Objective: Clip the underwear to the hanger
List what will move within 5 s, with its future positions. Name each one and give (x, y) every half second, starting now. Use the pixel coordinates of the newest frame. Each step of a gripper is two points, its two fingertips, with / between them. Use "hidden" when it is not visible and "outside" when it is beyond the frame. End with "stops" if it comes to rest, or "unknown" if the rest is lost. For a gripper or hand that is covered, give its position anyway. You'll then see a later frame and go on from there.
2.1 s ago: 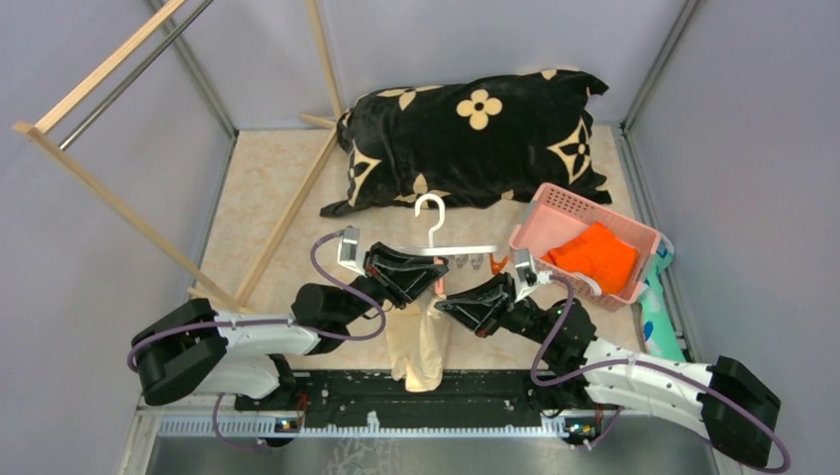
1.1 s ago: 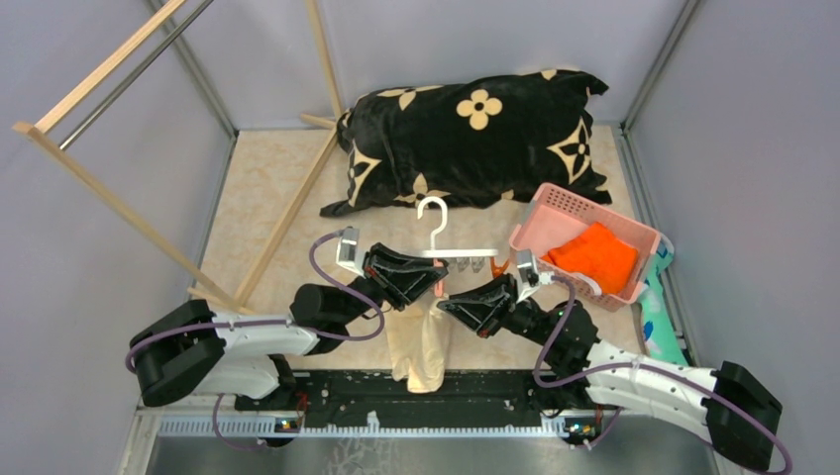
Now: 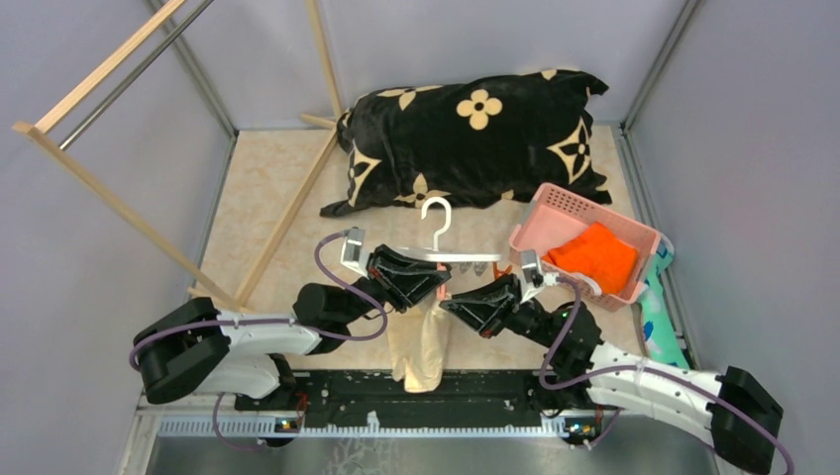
white clip hanger: (438, 252) (438, 252) (438, 252) (442, 253) (448, 253) (454, 252) (455, 252) (455, 252) (455, 252) (454, 251) (448, 246)
cream underwear: (417, 339) (423, 336) (424, 336) (423, 324) (423, 307) (423, 279) (428, 279) stops
robot's left gripper: (450, 269)/(450, 273) (450, 269)/(450, 273) (451, 270)/(451, 274) (452, 267)/(451, 284) (442, 263)/(444, 291) (402, 241)/(414, 270) (400, 235)/(423, 255) (404, 234)/(433, 248) (397, 241)/(427, 255) (396, 240)/(425, 254) (388, 238)/(418, 253)
robot's right gripper: (441, 299)/(441, 298) (449, 292)/(449, 291) (449, 290)/(449, 290) (448, 288)/(449, 288) (451, 289)/(452, 288) (452, 310)/(462, 308) (471, 300)/(489, 299) (477, 252)/(497, 251) (469, 254)/(484, 251) (472, 256)/(477, 255) (467, 250)/(470, 248)

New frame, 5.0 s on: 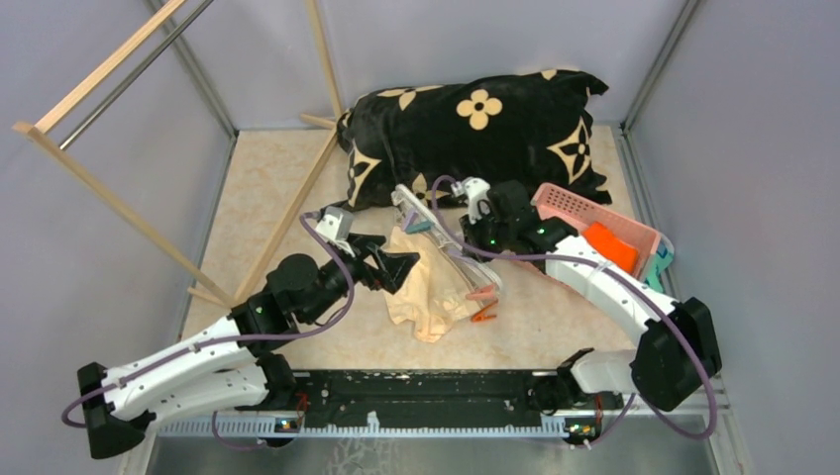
white clip hanger: (448, 245) (428, 256) (433, 267) (419, 289) (416, 294) (416, 291) (423, 274) (434, 250) (428, 243) (422, 237) (422, 234)
cream underwear: (429, 285) (428, 302) (420, 310) (420, 312) (420, 312) (421, 312) (420, 308) (414, 299) stops
robot's left gripper: (386, 237)/(417, 252) (337, 229)/(370, 236) (377, 251)/(412, 262) (393, 219)/(423, 232) (410, 224)/(429, 246) (421, 255)/(427, 264) (423, 245)/(423, 245) (412, 216)/(412, 216) (403, 204)/(403, 204) stops
robot's right gripper: (464, 251)/(467, 248) (443, 271)/(444, 267) (435, 279)/(435, 275) (437, 286)/(438, 281) (439, 296)/(449, 282) (451, 301)/(461, 290) (451, 299)/(463, 288) (477, 260)/(494, 247) (490, 269)/(504, 273) (473, 264)/(482, 271) (475, 258)/(481, 263)

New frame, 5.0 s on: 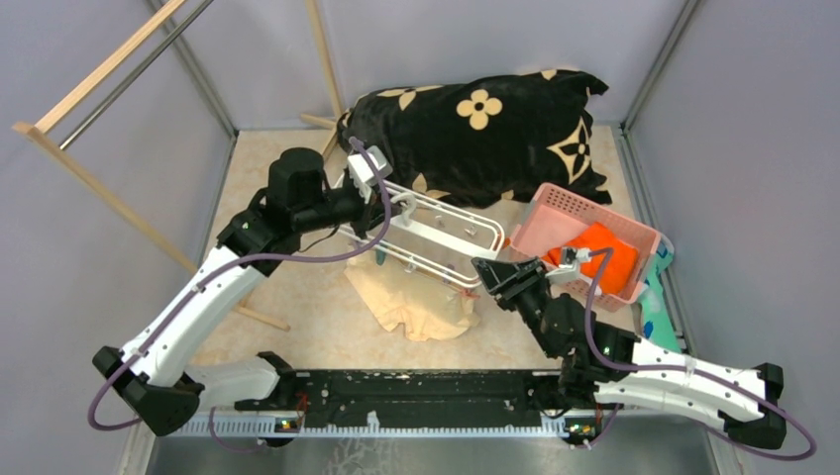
white clip hanger: (421, 234) (426, 239) (423, 247) (408, 271) (392, 248) (367, 178) (336, 102) (258, 77) (213, 56) (193, 50) (192, 55)
cream underwear: (408, 298) (413, 300) (422, 311) (427, 332) (404, 312) (362, 251) (337, 163) (262, 160) (228, 134) (204, 129) (205, 131)
robot's left gripper: (400, 207)/(400, 207) (397, 214)/(397, 214) (397, 225)/(397, 225) (387, 189)/(398, 233) (338, 162)/(371, 192) (281, 171)/(308, 178) (276, 192)/(307, 193) (281, 221)/(313, 216) stops
robot's right gripper: (475, 258)/(480, 264) (478, 258)/(482, 262) (484, 262)/(485, 263) (480, 280)/(481, 281) (459, 265)/(459, 266) (443, 198)/(443, 200) (409, 142)/(409, 145) (337, 117)/(337, 120) (302, 98)/(301, 101) (284, 93)/(283, 96) (282, 100)/(281, 103)

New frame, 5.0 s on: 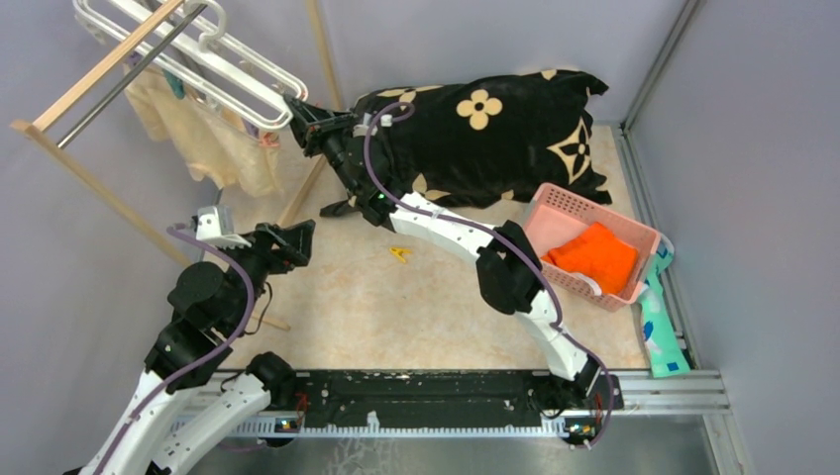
white clip hanger: (192, 55) (184, 56) (176, 58) (174, 59) (185, 59) (217, 63) (234, 70) stops
cream underwear: (205, 131) (197, 130) (190, 127) (189, 127) (199, 132) (233, 144) (257, 160) (249, 151) (252, 159) (245, 154) (251, 159)
robot's left gripper: (280, 225)/(312, 220) (280, 226)/(312, 221) (284, 231)/(316, 226) (285, 235)/(317, 230) (285, 237)/(317, 232) (284, 238)/(316, 233) (283, 240)/(315, 235) (290, 239)/(322, 234) (325, 236)/(360, 240) (317, 239)/(354, 246) (307, 239)/(345, 247)
robot's right gripper: (282, 101)/(281, 104) (275, 99)/(273, 102) (269, 101)/(267, 104) (266, 107)/(265, 110) (268, 106)/(266, 112) (287, 98)/(280, 114) (312, 99)/(305, 121) (374, 139)/(387, 153) (491, 223)/(531, 222) (537, 253)/(581, 257) (530, 258)/(574, 264)

